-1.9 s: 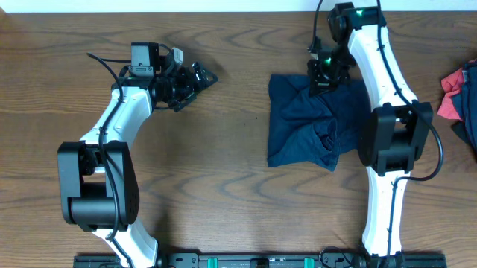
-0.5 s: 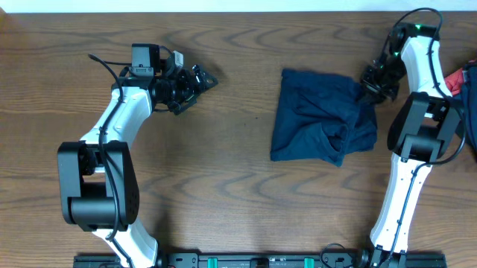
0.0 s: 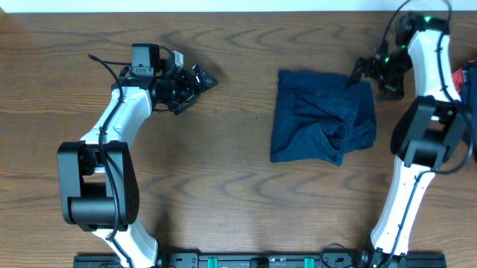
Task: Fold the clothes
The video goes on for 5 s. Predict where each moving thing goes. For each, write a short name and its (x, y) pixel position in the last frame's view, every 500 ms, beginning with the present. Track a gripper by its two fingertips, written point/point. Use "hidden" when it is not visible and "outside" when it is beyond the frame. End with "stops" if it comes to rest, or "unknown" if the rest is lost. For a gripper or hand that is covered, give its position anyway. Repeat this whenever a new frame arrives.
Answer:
robot's right gripper: (349, 84)/(378, 97) (334, 73)/(359, 80) (321, 108)/(339, 112) (327, 114)/(327, 114) (318, 117)/(334, 120) (317, 121)/(317, 121) (312, 128)/(321, 128) (321, 117)/(321, 117) (326, 110)/(358, 116) (321, 130)/(340, 134) (321, 115)/(332, 118)

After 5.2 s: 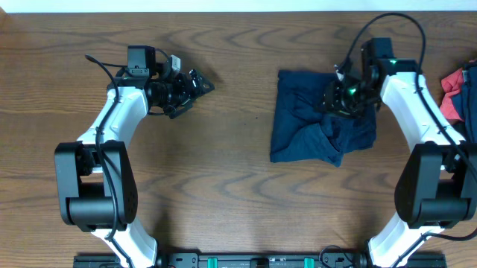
navy blue garment: (323, 117) (323, 117) (323, 117) (323, 117) (323, 117) (323, 117) (323, 117) (323, 117) (323, 117) (326, 117) (344, 116)
robot's right gripper: (316, 109)/(326, 113) (319, 108)/(319, 108) (359, 71)/(359, 71) (357, 86)/(363, 90) (326, 108)/(355, 118) (320, 92)/(345, 103) (340, 104)/(366, 120) (327, 102)/(351, 120) (323, 103)/(332, 111) (351, 98)/(351, 98) (360, 109)/(360, 109)

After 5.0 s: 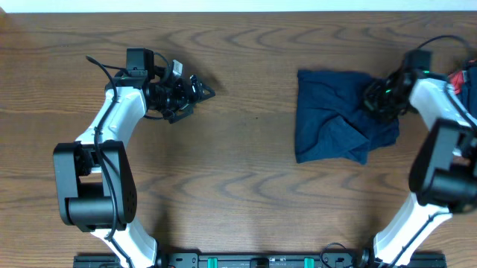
navy blue garment: (344, 116) (356, 121) (361, 126) (361, 126) (361, 126) (361, 126) (361, 126) (361, 126) (356, 122) (324, 98) (291, 74)
robot's left gripper: (193, 108)/(215, 93) (197, 107)/(217, 93) (197, 107)/(217, 93) (192, 102)/(212, 87) (184, 101)/(202, 85) (221, 103)/(240, 93) (263, 111)/(281, 107) (298, 126)/(313, 123) (326, 145)/(337, 145) (309, 122)/(309, 121) (257, 102)/(262, 97)
robot's right gripper: (360, 109)/(360, 109) (356, 108)/(382, 129) (376, 88)/(408, 107) (351, 105)/(384, 117) (352, 139)/(356, 140) (344, 122)/(375, 130) (360, 77)/(395, 85) (358, 72)/(393, 80) (353, 70)/(385, 79) (343, 72)/(375, 80) (330, 73)/(366, 80)

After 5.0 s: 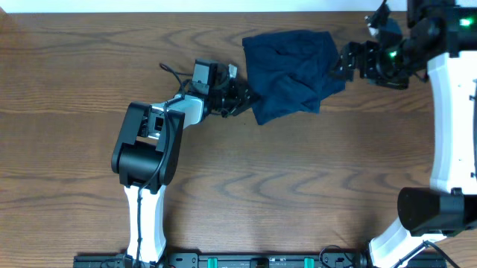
navy blue garment: (291, 74) (291, 74) (294, 77) (298, 80) (306, 84) (311, 86) (311, 86) (311, 86) (307, 87) (300, 89) (294, 91)
robot's left gripper: (257, 102)/(262, 97) (259, 102)/(272, 93) (284, 118)/(298, 112) (277, 115)/(291, 108) (259, 104)/(272, 95) (258, 103)/(273, 94) (259, 103)/(273, 94) (255, 114)/(272, 102) (250, 93)/(269, 82) (229, 76)/(245, 60) (222, 75)/(237, 58)
robot's right gripper: (330, 73)/(366, 80) (306, 93)/(335, 98) (292, 98)/(318, 102) (312, 103)/(312, 103) (327, 114)/(327, 114) (329, 97)/(361, 108) (349, 83)/(379, 98) (338, 78)/(366, 86) (326, 82)/(349, 91) (326, 106)/(336, 110) (323, 107)/(344, 113)

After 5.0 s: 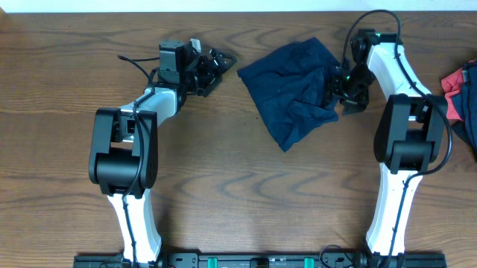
navy blue garment: (294, 91) (300, 91) (306, 91) (310, 91) (309, 91) (311, 91) (300, 92) (271, 93) (241, 95) (211, 100) (204, 128)
robot's left gripper: (222, 75)/(237, 58) (230, 81)/(243, 64) (274, 110)/(290, 96) (269, 105)/(288, 91) (238, 87)/(251, 70) (281, 124)/(297, 112) (289, 112)/(289, 111) (257, 96)/(257, 96) (234, 90)/(235, 90) (201, 89)/(202, 89) (204, 121)/(205, 121)
robot's right gripper: (323, 107)/(344, 113) (333, 54)/(367, 58) (354, 40)/(387, 47) (354, 46)/(386, 54) (352, 48)/(383, 56) (350, 46)/(381, 54) (347, 47)/(376, 55) (346, 48)/(375, 56) (347, 48)/(377, 56) (349, 47)/(379, 55) (349, 45)/(380, 52)

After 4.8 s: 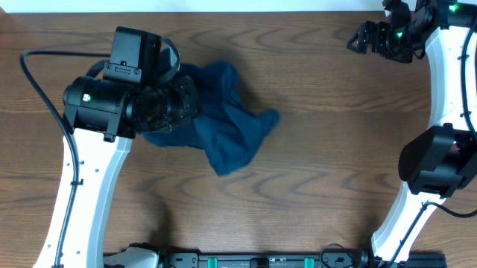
navy blue garment: (209, 117) (196, 144) (168, 148) (188, 159) (219, 159) (240, 154) (300, 124) (346, 100) (347, 99) (349, 104) (302, 110)
robot's left gripper: (200, 107)/(201, 106) (177, 137)/(178, 136) (154, 139)/(154, 139) (188, 144)/(189, 144) (228, 146)/(229, 146) (259, 141)/(260, 141) (289, 127)/(289, 127) (329, 89)/(330, 89) (302, 70)/(302, 70) (345, 92)/(346, 91) (269, 96)/(270, 96)
robot's right gripper: (349, 45)/(380, 52) (349, 45)/(380, 52) (349, 44)/(380, 51) (349, 45)/(379, 52) (348, 47)/(379, 54) (348, 48)/(378, 55) (349, 49)/(380, 56) (368, 42)/(400, 51) (397, 47)/(427, 60) (449, 27)/outside (445, 26)/(476, 44)

